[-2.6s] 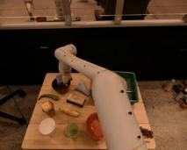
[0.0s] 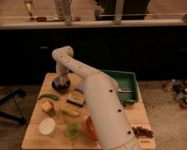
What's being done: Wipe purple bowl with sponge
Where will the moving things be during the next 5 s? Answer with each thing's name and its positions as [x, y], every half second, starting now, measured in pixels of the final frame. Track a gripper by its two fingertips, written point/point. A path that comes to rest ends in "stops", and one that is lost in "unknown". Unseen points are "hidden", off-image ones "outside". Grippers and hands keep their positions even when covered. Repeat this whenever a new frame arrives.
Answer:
blue sponge: [59, 82] [59, 83] [58, 81] [57, 81] [56, 81] [54, 82] [53, 83] [56, 82] [54, 82] [53, 83] [55, 84]
robot's right gripper: [61, 83]/[60, 82] [61, 83]/[60, 82] [60, 83]/[60, 82] [59, 82]/[59, 81] [58, 82]/[58, 82] [54, 83]/[54, 82] [55, 85]/[54, 84] [57, 83]/[57, 82] [56, 83]/[56, 82] [54, 85]/[53, 84] [56, 86]/[56, 85]

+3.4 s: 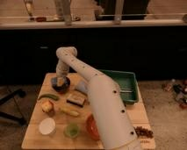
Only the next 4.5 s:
blue sponge: [56, 81] [55, 82] [53, 83] [54, 85] [57, 84] [56, 83] [53, 83] [51, 85] [55, 86] [57, 84]
robot's right gripper: [57, 83]/[57, 83] [57, 83]/[57, 82] [54, 84]/[53, 83] [56, 86]/[55, 85] [59, 86]/[58, 85] [58, 84]/[57, 84] [55, 85]/[54, 84] [53, 87]/[52, 86] [57, 88]/[57, 87] [58, 85]/[58, 84]

